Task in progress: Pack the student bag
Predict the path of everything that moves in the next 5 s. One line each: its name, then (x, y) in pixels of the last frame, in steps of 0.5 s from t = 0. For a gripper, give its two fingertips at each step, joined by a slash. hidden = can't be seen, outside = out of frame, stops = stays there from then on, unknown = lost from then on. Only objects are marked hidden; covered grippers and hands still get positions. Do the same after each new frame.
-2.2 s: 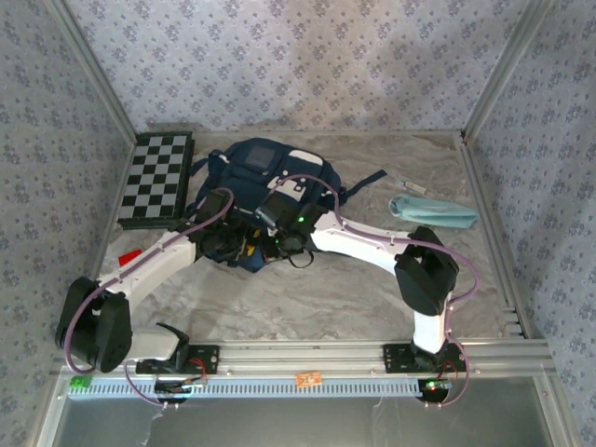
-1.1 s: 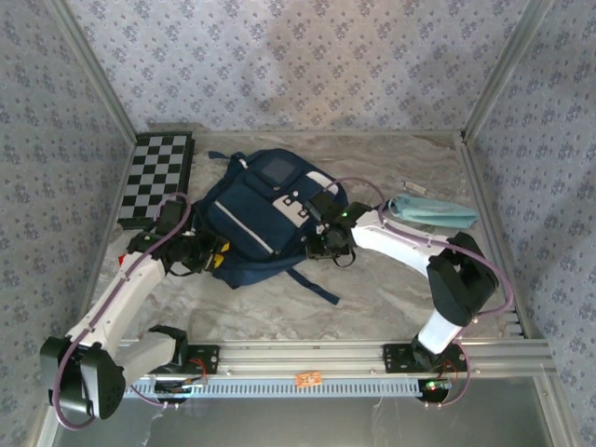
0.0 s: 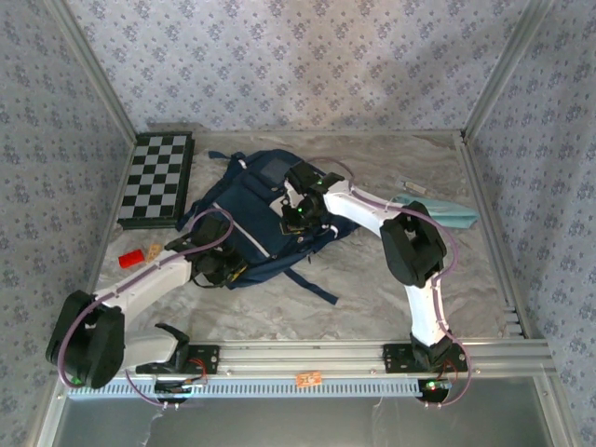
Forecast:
navy blue backpack: (271, 216) (279, 207) (282, 202) (278, 202) (277, 202) stops
robot's left gripper: (238, 273)/(242, 269) (231, 255)/(237, 249) (229, 237)/(250, 226) (270, 245)/(296, 244) (260, 235)/(284, 228) (257, 234)/(277, 231) (274, 227)/(294, 226) (275, 221)/(287, 219) (280, 218)/(281, 218) (265, 224)/(265, 224) (258, 229)/(268, 229)
robot's right gripper: (287, 231)/(289, 231) (288, 214)/(288, 214) (285, 204)/(285, 205) (283, 201)/(284, 201) (282, 197)/(282, 197) (282, 197)/(282, 197) (281, 194)/(281, 194) (280, 192)/(280, 192) stops

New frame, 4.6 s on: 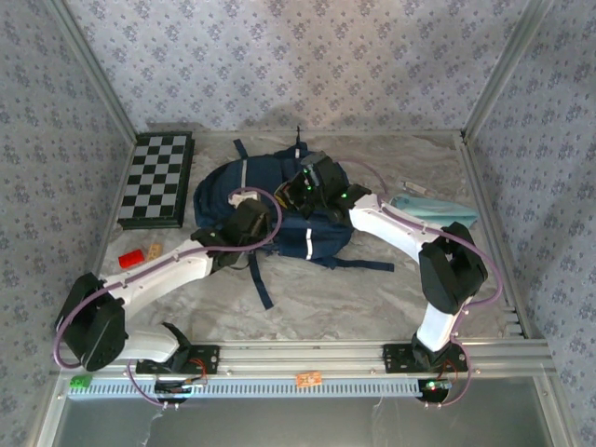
navy blue backpack: (274, 203) (273, 203) (275, 203) (277, 204) (276, 201) (275, 198) (275, 199) (280, 198) (287, 194) stops
robot's left gripper: (263, 226)/(264, 226) (256, 228)/(267, 228) (256, 220)/(257, 220) (243, 226)/(243, 226) (280, 233)/(280, 233) (284, 234)/(284, 234) (277, 235)/(277, 235) (257, 237)/(257, 237) (305, 235)/(306, 235) (305, 234)/(305, 234) (288, 233)/(289, 233)
robot's right gripper: (278, 195)/(278, 195) (275, 193)/(276, 194) (275, 194)/(275, 194) (278, 196)/(278, 197) (292, 183)/(295, 186) (299, 208)/(309, 219) (297, 210)/(297, 210) (313, 206)/(314, 206) (328, 186)/(337, 195) (313, 213)/(319, 220) (314, 213)/(314, 214)

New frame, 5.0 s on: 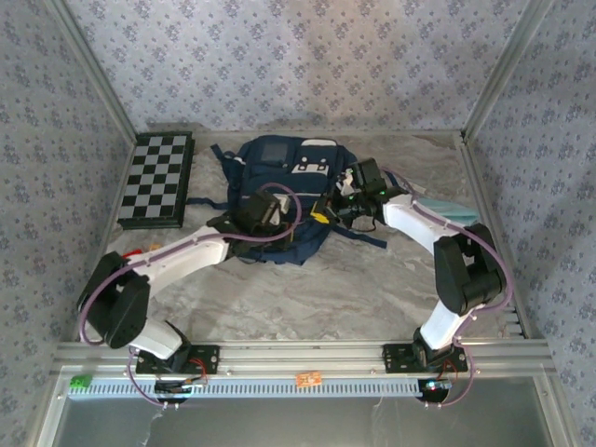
light teal pencil case: (433, 211) (433, 211) (433, 211) (433, 211) (433, 211) (433, 211) (433, 211) (432, 211) (431, 211) (417, 214) (398, 218)
robot's left gripper: (288, 233)/(288, 233) (268, 232)/(268, 232) (285, 237)/(285, 237) (279, 234)/(279, 234) (249, 229)/(249, 229) (233, 217)/(233, 217) (219, 232)/(233, 226) (260, 229)/(277, 229) (273, 223)/(291, 226) (275, 217)/(294, 223) (295, 210)/(313, 223)
robot's right gripper: (314, 213)/(314, 214) (333, 194)/(334, 195) (311, 196)/(319, 206) (306, 205)/(306, 206) (302, 217)/(303, 217) (308, 217)/(308, 217) (332, 203)/(348, 216) (411, 213)/(431, 241) (409, 196)/(423, 216) (411, 217)/(412, 218) (394, 225)/(395, 225)

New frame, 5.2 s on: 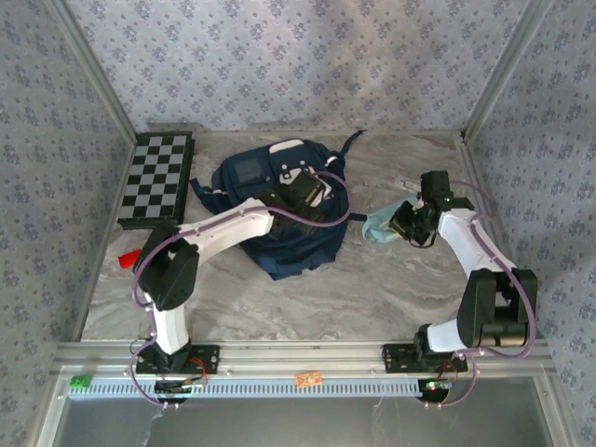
light teal pencil case: (391, 220) (381, 220) (319, 214) (299, 214) (299, 211) (299, 203) hidden hidden hidden hidden hidden
robot's left gripper: (298, 206)/(313, 218) (307, 197)/(307, 197) (299, 167)/(299, 167) (298, 168)/(298, 168) (299, 169)/(299, 169) (300, 173)/(301, 173) (242, 192)/(257, 186) (236, 218)/(244, 210) (248, 215)/(248, 214) (259, 220)/(259, 220) (268, 224)/(268, 224)
robot's right gripper: (393, 228)/(393, 229) (386, 230)/(387, 231) (315, 226)/(316, 226) (302, 215)/(313, 217) (305, 234)/(311, 234) (302, 212)/(313, 212) (326, 235)/(341, 236) (312, 251)/(327, 254) (309, 244)/(325, 248) (329, 209)/(346, 215) (318, 234)/(342, 236)

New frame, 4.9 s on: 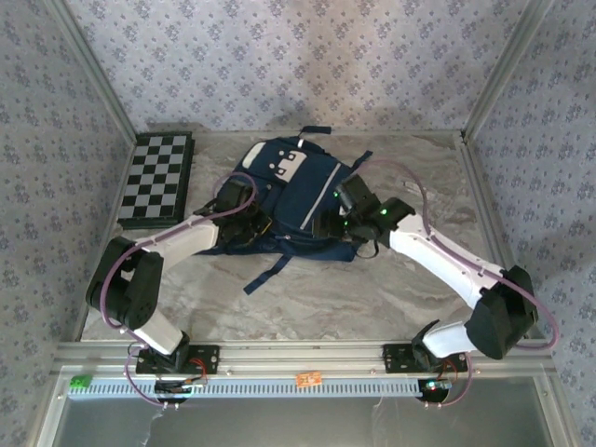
navy blue backpack: (290, 203) (294, 204) (294, 205) (293, 206) (292, 207) (292, 207) (289, 206) (292, 204) (300, 201) stops
robot's left gripper: (267, 224)/(268, 224) (268, 220)/(269, 220) (269, 222)/(269, 221) (266, 222)/(266, 222) (264, 222)/(264, 222) (264, 222)/(264, 222) (261, 222)/(261, 222) (260, 208)/(260, 207) (248, 200)/(255, 190) (265, 238)/(270, 227) (278, 234)/(278, 233)
robot's right gripper: (320, 228)/(345, 231) (292, 248)/(310, 250) (280, 229)/(297, 238) (298, 238)/(308, 244) (288, 239)/(301, 242) (288, 240)/(295, 242) (296, 243)/(297, 243) (328, 246)/(328, 246) (298, 248)/(298, 248) stops

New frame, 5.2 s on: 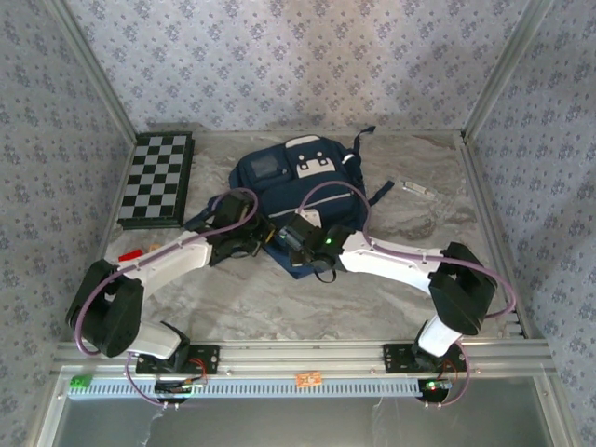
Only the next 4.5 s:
navy blue backpack: (301, 199) (301, 201) (305, 198) (301, 202) (290, 210) (286, 209) (286, 209) (285, 210) (281, 212) (277, 213)
robot's left gripper: (270, 231)/(270, 231) (250, 197)/(251, 196) (262, 233)/(269, 220) (271, 223)/(271, 222) (243, 226)/(244, 225) (238, 220)/(238, 220) (228, 230)/(242, 216) (249, 243)/(275, 229) (252, 247)/(284, 232) (250, 250)/(282, 235)
robot's right gripper: (303, 248)/(303, 248) (318, 241)/(319, 241) (293, 242)/(293, 242) (295, 242)/(296, 242) (326, 232)/(326, 232) (329, 227)/(329, 227) (304, 208)/(318, 209) (299, 210)/(302, 210) (288, 214)/(288, 214) (286, 212)/(286, 213)

